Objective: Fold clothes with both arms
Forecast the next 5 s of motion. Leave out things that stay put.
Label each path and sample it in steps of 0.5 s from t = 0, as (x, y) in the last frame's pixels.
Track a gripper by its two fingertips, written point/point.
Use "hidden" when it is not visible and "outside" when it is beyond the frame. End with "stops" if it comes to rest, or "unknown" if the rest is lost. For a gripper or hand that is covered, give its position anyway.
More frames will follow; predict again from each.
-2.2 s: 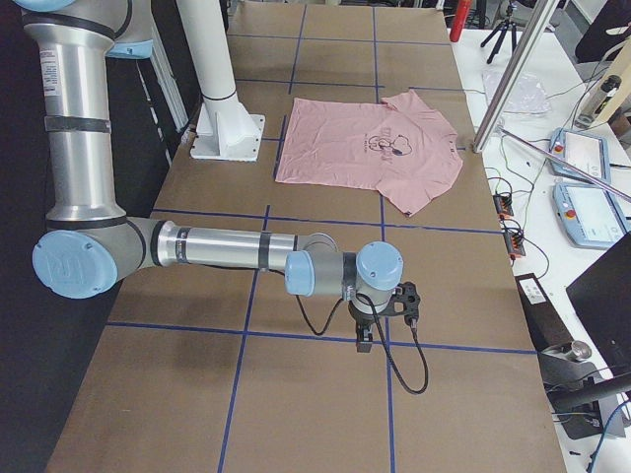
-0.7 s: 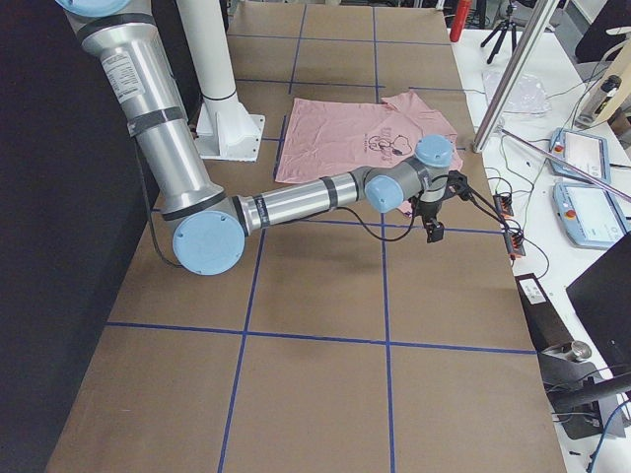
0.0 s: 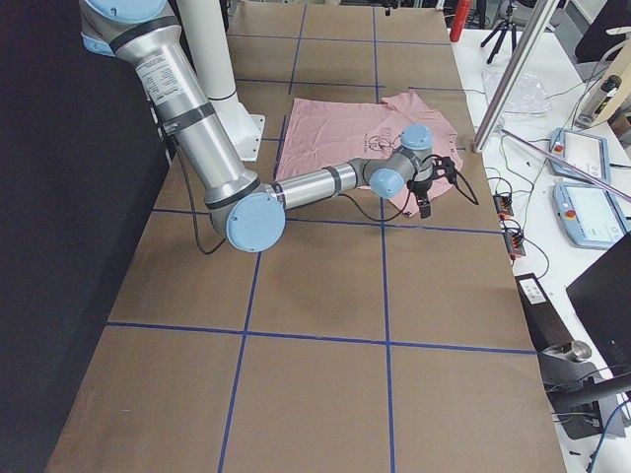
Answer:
robot's left gripper: (393, 10)/(387, 17) (394, 11)/(387, 18) (394, 11)/(387, 17) (395, 10)/(389, 17) (394, 10)/(389, 17) (394, 10)/(389, 17) (394, 10)/(389, 17) (394, 10)/(388, 17) (394, 10)/(388, 17) (397, 12)/(393, 18) (402, 37)/(400, 45)
robot's right gripper: (417, 195)/(424, 216) (411, 201)/(417, 221) (406, 202)/(411, 222) (403, 205)/(409, 224) (406, 207)/(410, 220) (411, 206)/(412, 208) (413, 182)/(413, 183) (413, 150)/(413, 150) (414, 147)/(415, 148) (405, 135)/(407, 151) (390, 136)/(390, 155)

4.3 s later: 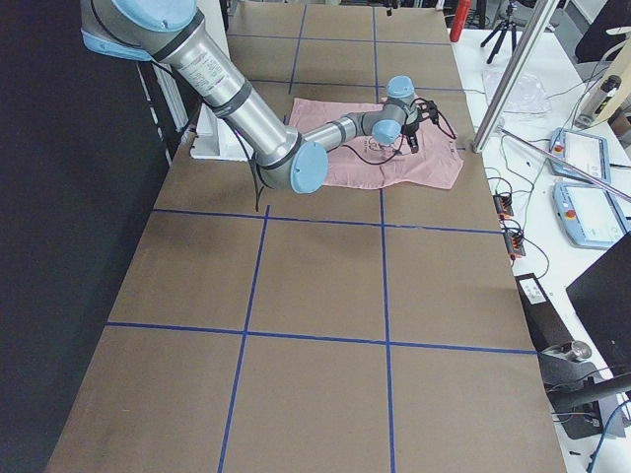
robot's left gripper: (395, 10)/(389, 17) (402, 26)/(399, 33) (399, 62)/(400, 71) (400, 80)/(402, 91) (405, 85)/(407, 96) (407, 86)/(409, 96) (409, 88)/(411, 97) (411, 93)/(411, 93) (415, 90)/(415, 90) (410, 99)/(410, 99) (411, 117)/(411, 117)
robot's right gripper: (409, 141)/(412, 151) (393, 133)/(394, 152) (387, 150)/(388, 169) (385, 160)/(388, 180) stops

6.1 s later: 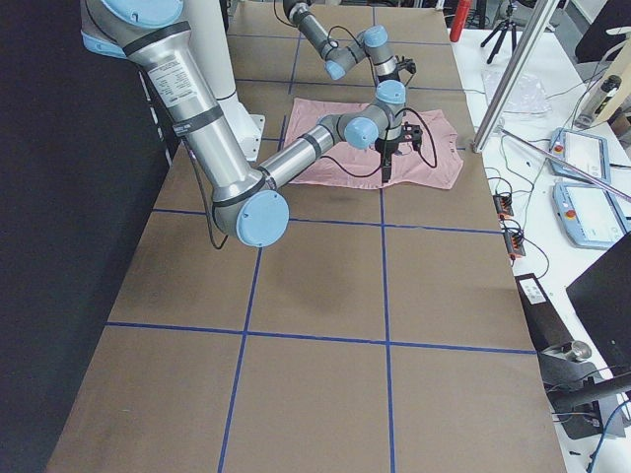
robot's left gripper: (397, 110)/(404, 117) (375, 92)/(380, 101) (352, 78)/(355, 88) (350, 75)/(353, 84) stops
robot's right gripper: (383, 163)/(384, 182) (361, 158)/(359, 178) (325, 154)/(320, 173) (300, 158)/(293, 177) (293, 165)/(287, 182) (287, 169)/(281, 186) (283, 170)/(278, 187) (282, 170)/(277, 186) (281, 176)/(279, 184) (280, 179)/(280, 180) (281, 176)/(281, 176)

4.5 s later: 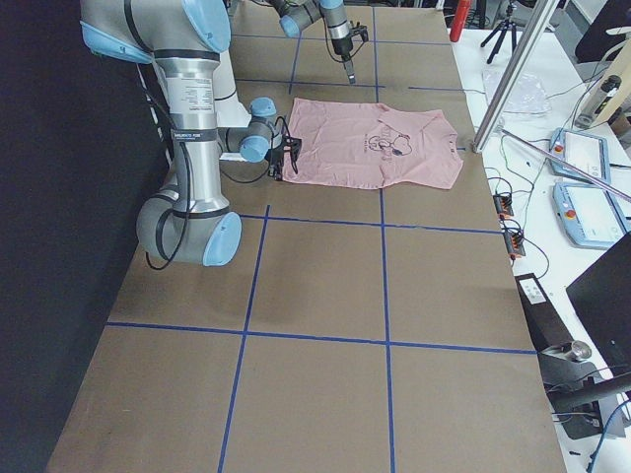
robot's left gripper: (350, 75)/(353, 84) (348, 76)/(351, 85) (327, 86)/(331, 95) (310, 91)/(315, 102) (301, 94)/(305, 105) (298, 94)/(303, 106) (296, 95)/(300, 106) (296, 97)/(299, 106) (296, 101)/(298, 105) (296, 99)/(296, 100) (294, 98)/(294, 99)
robot's right gripper: (280, 179)/(280, 180) (281, 176)/(281, 177) (283, 169)/(283, 169) stops

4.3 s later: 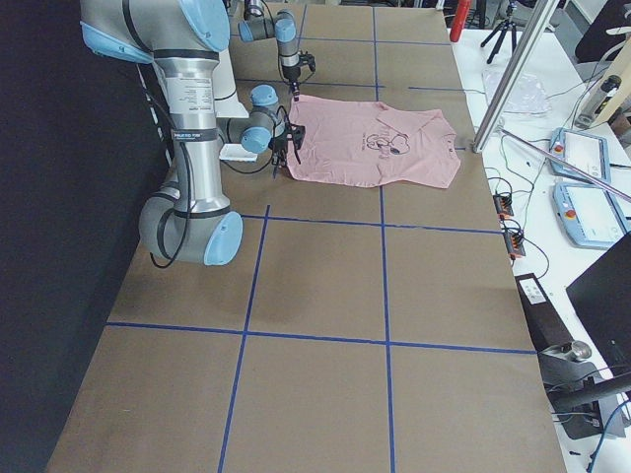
pink T-shirt: (370, 144) (362, 142) (354, 140) (349, 139) (350, 140) (352, 141) (356, 142) (361, 143) (366, 142) stops
robot's left gripper: (296, 101)/(296, 101) (295, 99)/(295, 99) (290, 96)/(290, 97) (268, 85)/(268, 85) (264, 77)/(264, 78) (305, 77)/(305, 77) (340, 77)/(340, 78) (370, 85)/(370, 85) (381, 92)/(381, 92) (386, 95)/(387, 95) (388, 96)/(388, 96)
robot's right gripper: (285, 166)/(285, 167) (285, 166)/(285, 166) (275, 160)/(275, 161) (250, 155)/(250, 156) (260, 151)/(260, 152) (309, 142)/(309, 143) (356, 150)/(356, 150) (387, 151)/(387, 152) (402, 168)/(402, 168) (409, 168)/(409, 168) (409, 167)/(409, 168)

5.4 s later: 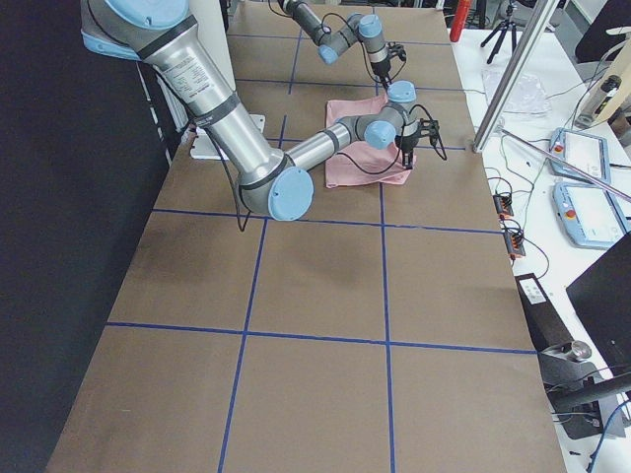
pink T-shirt: (369, 143) (369, 143) (369, 144) (370, 144) (370, 144) (370, 144) (370, 144) (370, 144) (355, 151) (333, 160) (311, 170)
robot's left gripper: (389, 96)/(389, 96) (389, 94)/(391, 98) (388, 88)/(394, 98) (387, 87)/(394, 97) (386, 86)/(392, 96) (386, 86)/(391, 95) (386, 85)/(391, 95) (386, 85)/(391, 95) (386, 85)/(391, 94) stops
robot's right gripper: (409, 168)/(409, 168) (409, 165)/(409, 171) (401, 152)/(400, 172) (368, 157)/(363, 177) (344, 167)/(338, 185) (336, 171)/(330, 189) (334, 173)/(327, 190) (331, 181)/(329, 186) (327, 185)/(327, 185) (290, 184)/(290, 185) (239, 181)/(239, 183)

